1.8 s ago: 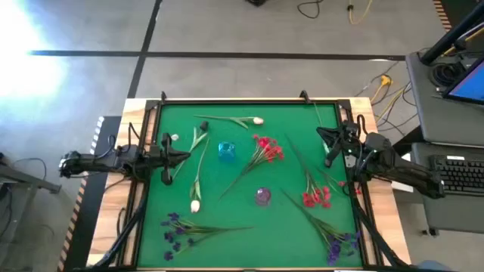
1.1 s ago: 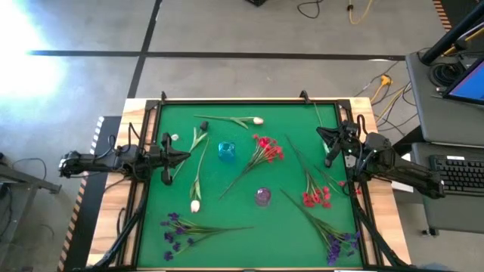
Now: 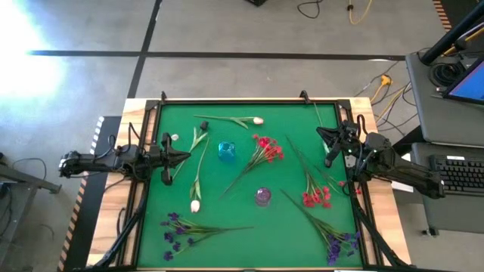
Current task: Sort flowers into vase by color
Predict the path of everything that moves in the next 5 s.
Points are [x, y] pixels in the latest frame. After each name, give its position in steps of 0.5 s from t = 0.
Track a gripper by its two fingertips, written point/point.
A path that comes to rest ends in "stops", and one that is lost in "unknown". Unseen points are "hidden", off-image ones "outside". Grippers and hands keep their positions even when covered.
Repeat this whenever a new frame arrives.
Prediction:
robot's left gripper: [190, 156]/[190, 156] [188, 152]/[188, 152] [184, 149]/[184, 149] [184, 142]/[184, 142] [184, 141]/[184, 141] [180, 144]/[180, 144] [180, 142]/[180, 142] [183, 137]/[183, 137] [186, 138]/[186, 138] [189, 138]/[189, 138] [191, 138]/[191, 138]
robot's right gripper: [312, 131]/[313, 131] [312, 131]/[313, 131] [312, 131]/[313, 131] [310, 130]/[310, 130] [298, 137]/[298, 136] [301, 144]/[301, 143] [306, 150]/[310, 147] [304, 132]/[313, 128] [316, 124]/[325, 121] [316, 124]/[320, 122] [317, 123]/[317, 123]

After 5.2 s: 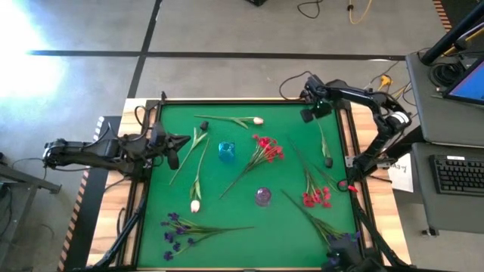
black tulip: [324, 143] [324, 143] [324, 143] [322, 142] [320, 140] [320, 131] [302, 94] [268, 81] [246, 76] [234, 69] [228, 75]
robot's left gripper: [191, 138]/[191, 138] [192, 138]/[192, 138] [192, 138]/[192, 138] [192, 138]/[192, 138] [194, 139]/[194, 139] [193, 137]/[193, 137] [192, 133]/[192, 133] [184, 130]/[184, 130] [180, 127]/[180, 127] [182, 129]/[182, 129] [183, 130]/[183, 130]
robot's right gripper: [320, 116]/[320, 116] [315, 120]/[320, 118] [314, 121]/[316, 120] [313, 120]/[313, 120] [308, 115]/[308, 114] [303, 110]/[303, 110] [279, 110]/[279, 110] [249, 113]/[249, 113] [230, 117]/[230, 117] [221, 114]/[221, 114] [219, 114]/[219, 114]

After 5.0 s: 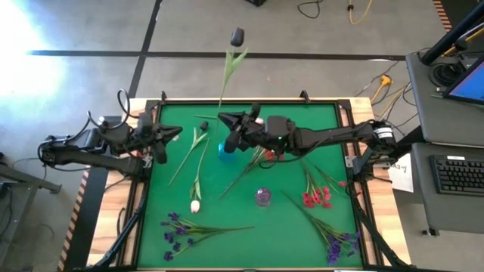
black tulip: [228, 75] [226, 74] [225, 73] [223, 73] [222, 72] [225, 76] [229, 88] [231, 89] [231, 89] [230, 93] [226, 95]
robot's right gripper: [219, 114]/[219, 114] [222, 108]/[222, 108] [224, 116]/[224, 116] [224, 106]/[224, 106] [221, 110]/[221, 110] [223, 114]/[223, 114] [224, 124]/[224, 124] [226, 123]/[226, 123] [227, 126]/[227, 126] stops

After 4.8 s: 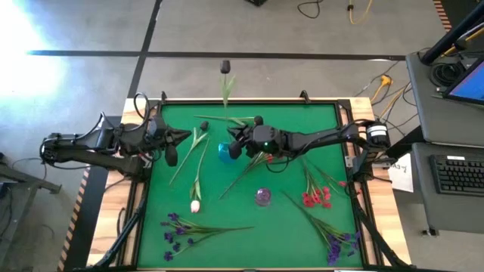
black tulip: [226, 96] [226, 93] [224, 90] [224, 88] [225, 88] [226, 91] [227, 94] [226, 96] [228, 123] [226, 127] [225, 130]
robot's left gripper: [192, 133]/[192, 133] [192, 133]/[192, 133] [193, 132]/[193, 132] [195, 133]/[195, 133] [194, 134]/[194, 134] [194, 134]/[194, 134] [194, 134]/[194, 134] [194, 134]/[194, 134] [194, 134]/[194, 134] [195, 134]/[195, 134] [202, 130]/[202, 130]
robot's right gripper: [228, 130]/[228, 130] [227, 127]/[227, 127] [225, 124]/[225, 124] [223, 122]/[222, 122] [220, 120]/[220, 120] [219, 128]/[219, 128] [224, 128]/[224, 128] [224, 128]/[224, 128] [224, 130]/[222, 132] [224, 113]/[222, 114] [254, 74]/[255, 73]

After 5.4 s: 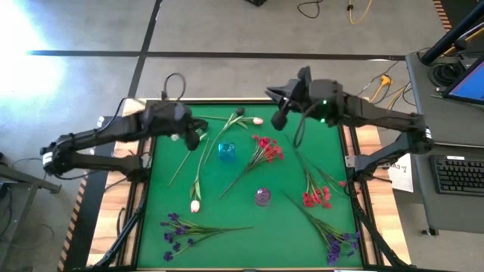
blue glass vase: [227, 151] [227, 151] [227, 151] [227, 151] [227, 151] [227, 151] [227, 153] [227, 157] [227, 158] [224, 162] [224, 163]
robot's left gripper: [206, 122]/[206, 122] [213, 121]/[213, 121] [214, 120]/[214, 120] [217, 122]/[219, 125] [220, 126]/[223, 130] [218, 125]/[221, 129] [220, 131]/[223, 135] [219, 131]/[221, 134] [220, 131]/[222, 133] [220, 129]/[222, 132] [210, 126]/[212, 130]
robot's right gripper: [265, 95]/[267, 93] [267, 103]/[268, 101] [270, 110]/[271, 108] [271, 111]/[272, 109] [273, 107]/[275, 105] [275, 105]/[276, 103] [275, 104]/[276, 103] [275, 104]/[276, 103] [275, 104]/[276, 103] [272, 108]/[273, 106] [243, 133]/[244, 130]

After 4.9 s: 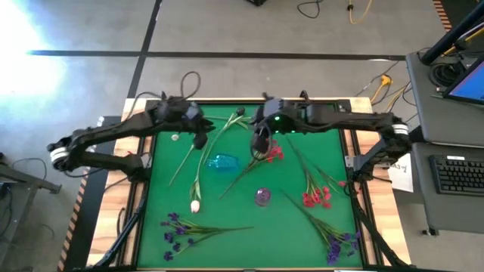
blue glass vase: [225, 162] [223, 163] [223, 163] [223, 163] [222, 162] [222, 162] [222, 158] [227, 148] [228, 142] stops
robot's left gripper: [213, 124]/[214, 128] [204, 133]/[206, 136] [204, 133]/[206, 136] [204, 133]/[206, 136] [204, 133]/[206, 137] [204, 133]/[206, 137] [205, 130]/[206, 134] [205, 131]/[205, 136] [214, 130]/[212, 146] [227, 130]/[225, 149] [230, 131]/[229, 144]
robot's right gripper: [248, 128]/[249, 126] [234, 146]/[236, 134] [225, 164]/[227, 147] [223, 168]/[225, 151] [225, 169]/[227, 153] [225, 169]/[226, 157] [223, 166]/[223, 154] [226, 155]/[227, 141] [231, 151]/[231, 136] stops

